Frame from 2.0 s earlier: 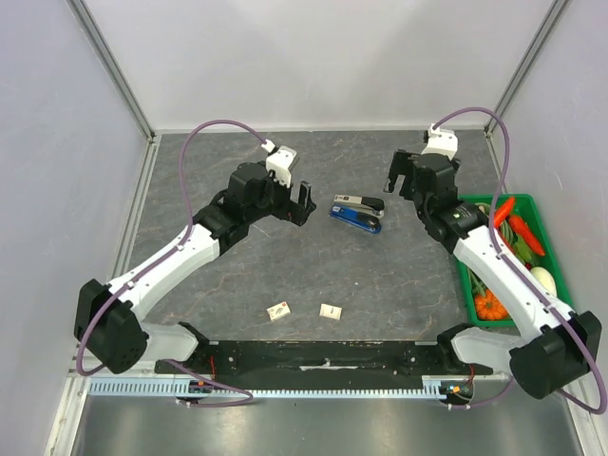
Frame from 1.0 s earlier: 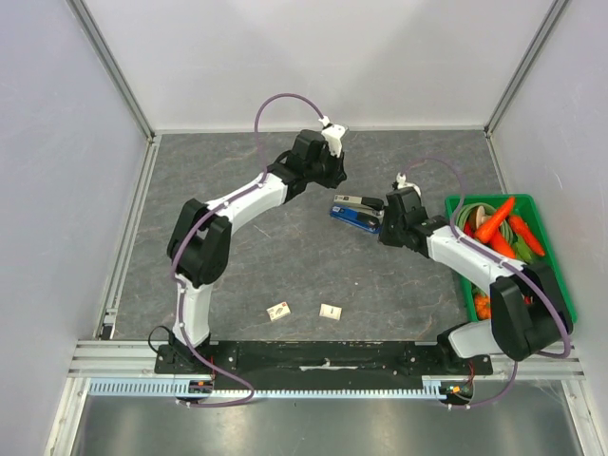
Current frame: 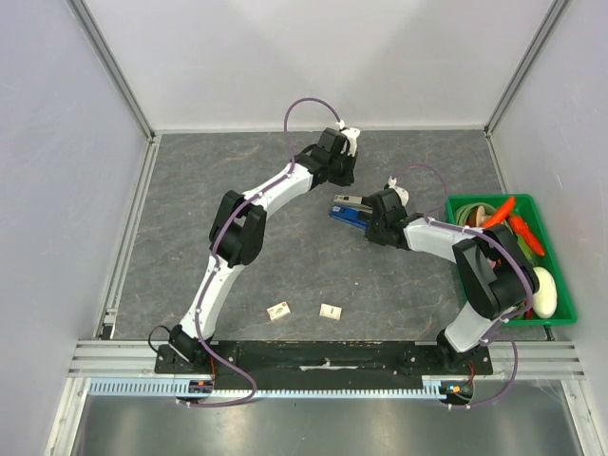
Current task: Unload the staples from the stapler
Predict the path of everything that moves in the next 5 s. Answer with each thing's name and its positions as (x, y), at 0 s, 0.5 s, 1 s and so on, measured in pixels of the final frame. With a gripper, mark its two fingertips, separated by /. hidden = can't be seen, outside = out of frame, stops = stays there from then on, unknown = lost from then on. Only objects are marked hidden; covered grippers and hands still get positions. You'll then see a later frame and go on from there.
beige and black stapler: (359, 203) (357, 204) (355, 204) (350, 207) (350, 207) (350, 207) (350, 207) (350, 207) (350, 207) (344, 206) (327, 206)
robot's left gripper: (352, 181)/(352, 181) (347, 197)/(347, 197) (341, 205)/(341, 205) (331, 227)/(331, 227) (317, 221)/(330, 225) (345, 182)/(361, 190) (346, 188)/(361, 195) (349, 189)/(364, 197) (354, 191)/(364, 198) (355, 191)/(361, 195) (337, 192)/(343, 197)
robot's right gripper: (370, 236)/(370, 236) (372, 231)/(372, 231) (380, 223)/(380, 223) (376, 211)/(376, 211) (387, 198)/(403, 202) (390, 203)/(409, 208) (386, 206)/(406, 210) (384, 206)/(404, 210) (384, 209)/(403, 212) (383, 209)/(402, 212) (381, 205)/(400, 208)

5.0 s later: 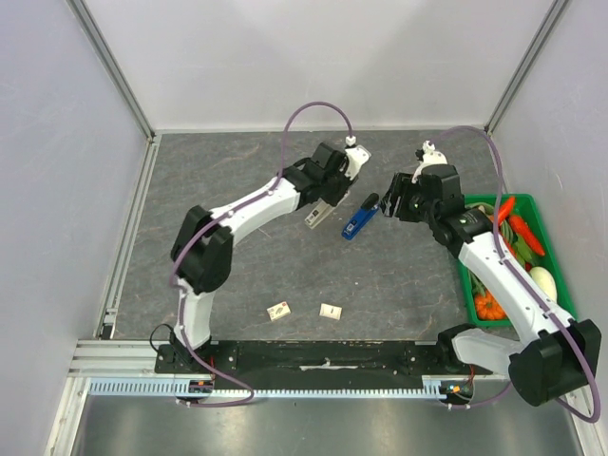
beige and black stapler: (326, 206) (323, 238) (310, 272) (305, 283) (306, 283) (304, 279) (301, 277) (297, 265) (298, 246) (302, 229) (300, 225)
robot's left gripper: (336, 191)/(342, 196) (332, 220)/(336, 226) (316, 259)/(317, 267) (315, 267)/(316, 275) (318, 267)/(318, 275) (320, 254)/(322, 262) (321, 252)/(323, 259) (319, 232)/(321, 239) (310, 182)/(315, 188) (306, 181)/(312, 185) (299, 183)/(305, 187)
robot's right gripper: (380, 204)/(399, 206) (358, 208)/(374, 202) (340, 253)/(344, 233) (323, 282)/(323, 262) (321, 274)/(321, 273) (323, 267)/(323, 267) (322, 269)/(322, 269) (325, 281)/(325, 281) (308, 292)/(308, 292) (291, 271)/(291, 271) (316, 228)/(316, 228)

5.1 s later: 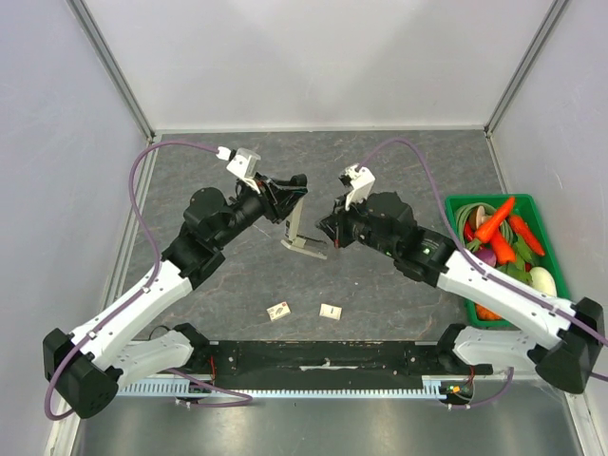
beige and black stapler: (299, 225) (298, 222) (295, 218) (291, 215) (292, 200) (297, 174) (293, 176) (294, 185) (295, 199) (302, 200) (275, 200)
robot's left gripper: (298, 183)/(305, 187) (297, 182)/(304, 185) (300, 172)/(307, 174) (300, 161)/(308, 162) (299, 149)/(307, 151) (291, 134)/(299, 136) (286, 134)/(295, 135) (278, 155)/(286, 157) (287, 177)/(294, 179) (299, 178)/(307, 179) (273, 180)/(281, 180)
robot's right gripper: (317, 223)/(317, 223) (311, 225)/(311, 225) (298, 232)/(298, 232) (286, 233)/(286, 233) (296, 223)/(296, 223) (328, 204)/(328, 204) (305, 236)/(305, 236) (304, 220)/(304, 220) (297, 197)/(297, 197) (325, 196)/(325, 196) (357, 207)/(357, 207)

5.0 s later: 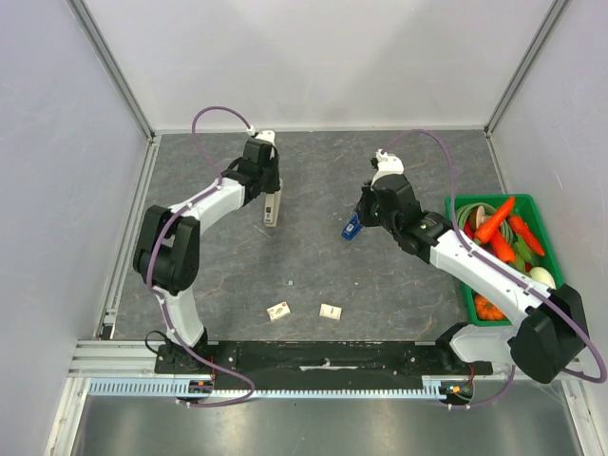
blue and black stapler: (361, 217) (361, 217) (361, 217) (361, 217) (361, 217) (361, 217) (361, 217) (357, 218) (352, 219) (350, 230) (349, 246)
robot's left gripper: (270, 182)/(277, 182) (259, 182)/(276, 184) (281, 163)/(304, 169) (343, 175)/(363, 186) (366, 194)/(384, 207) (367, 195)/(385, 208) (364, 197)/(380, 209) (365, 201)/(375, 209) (364, 204)/(369, 208) (364, 206)/(368, 211) (366, 239)/(367, 245)
robot's right gripper: (358, 207)/(358, 207) (357, 211)/(363, 211) (360, 211)/(376, 210) (386, 203)/(410, 202) (388, 210)/(414, 208) (387, 212)/(413, 211) (386, 214)/(412, 212) (386, 214)/(411, 212) (386, 215)/(411, 214) (395, 216)/(419, 213) (390, 226)/(406, 219)

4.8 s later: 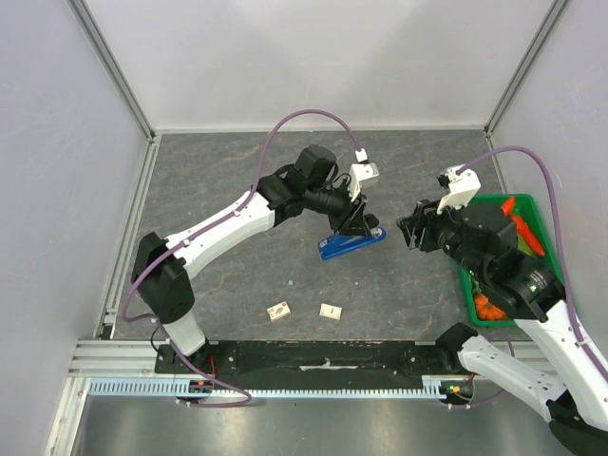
blue and black stapler: (351, 240) (345, 259) (342, 264) (341, 266) (330, 256) (320, 232) (315, 216) (317, 208) stops
robot's left gripper: (368, 228)/(370, 234) (363, 248)/(362, 255) (362, 255)/(359, 262) (363, 255)/(360, 262) (358, 232)/(356, 239) (356, 193)/(357, 201) (349, 166)/(351, 173) (348, 154)/(351, 160) (345, 161)/(348, 168) (337, 170)/(340, 177) (331, 161)/(334, 168)
robot's right gripper: (398, 220)/(415, 215) (376, 248)/(386, 238) (367, 260)/(372, 251) (363, 262)/(365, 258) (359, 278)/(360, 276) (339, 266)/(339, 266) (327, 262)/(327, 262) (325, 255)/(325, 255) (333, 247)/(334, 247) (336, 240)/(337, 239) (334, 237)/(335, 237)

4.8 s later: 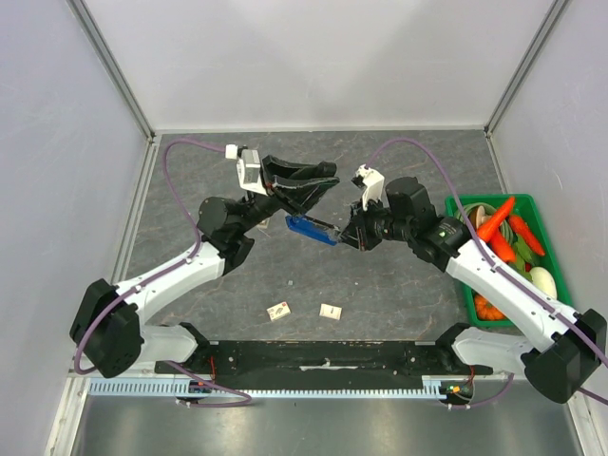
blue and black stapler: (313, 215) (314, 204) (317, 202) (315, 201) (314, 204) (314, 207) (313, 208) (307, 202) (301, 198) stops
robot's left gripper: (335, 169)/(338, 177) (338, 150)/(341, 156) (348, 148)/(352, 152) (347, 151)/(352, 155) (346, 158)/(352, 161) (338, 164)/(344, 167) (335, 163)/(342, 165) (326, 156)/(333, 159) (312, 153)/(319, 155) (309, 155)/(316, 157) (309, 168)/(316, 170)
robot's right gripper: (337, 238)/(338, 237) (324, 247)/(325, 246) (315, 249)/(315, 249) (306, 248)/(307, 248) (307, 248)/(308, 248) (307, 250)/(308, 250) (314, 246)/(314, 246) (325, 220)/(326, 220) (338, 238)/(339, 237) (314, 246)/(314, 246) (313, 222)/(314, 221)

